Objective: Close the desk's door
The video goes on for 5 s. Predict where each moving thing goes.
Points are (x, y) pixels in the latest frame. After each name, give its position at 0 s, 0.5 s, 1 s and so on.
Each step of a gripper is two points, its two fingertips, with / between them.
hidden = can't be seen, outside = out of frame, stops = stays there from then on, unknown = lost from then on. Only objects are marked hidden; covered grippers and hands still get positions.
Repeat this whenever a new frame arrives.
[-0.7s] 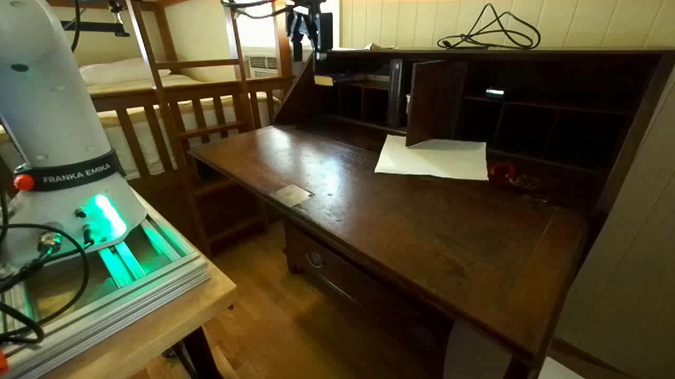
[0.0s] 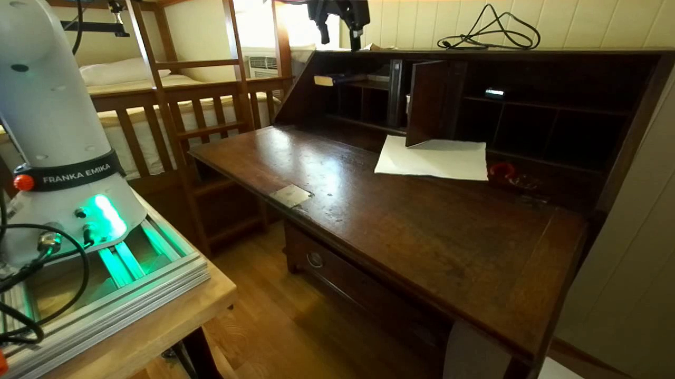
gripper: (355, 50)/(327, 45) (393, 19)/(354, 16) (397, 24)/(360, 17) (422, 28)/(385, 26) (435, 54)/(401, 52) (419, 65)/(390, 57) (399, 51)/(374, 33) (427, 39)/(398, 27) (424, 52)/(396, 38) (424, 69)/(400, 49) (415, 77)/(393, 57)

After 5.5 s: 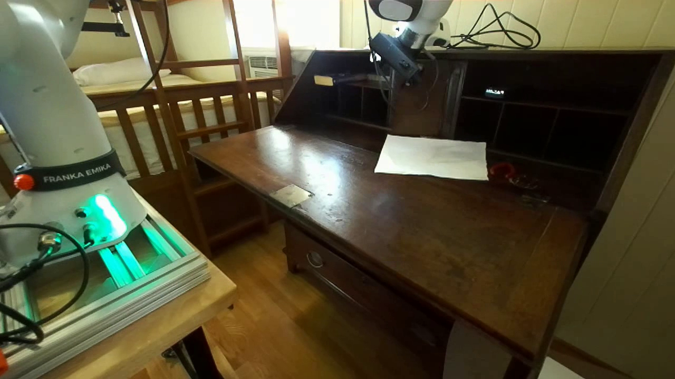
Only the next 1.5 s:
gripper: (402, 88)/(381, 70) (409, 89)/(387, 76) (400, 104)/(377, 91) (387, 121)/(362, 108)

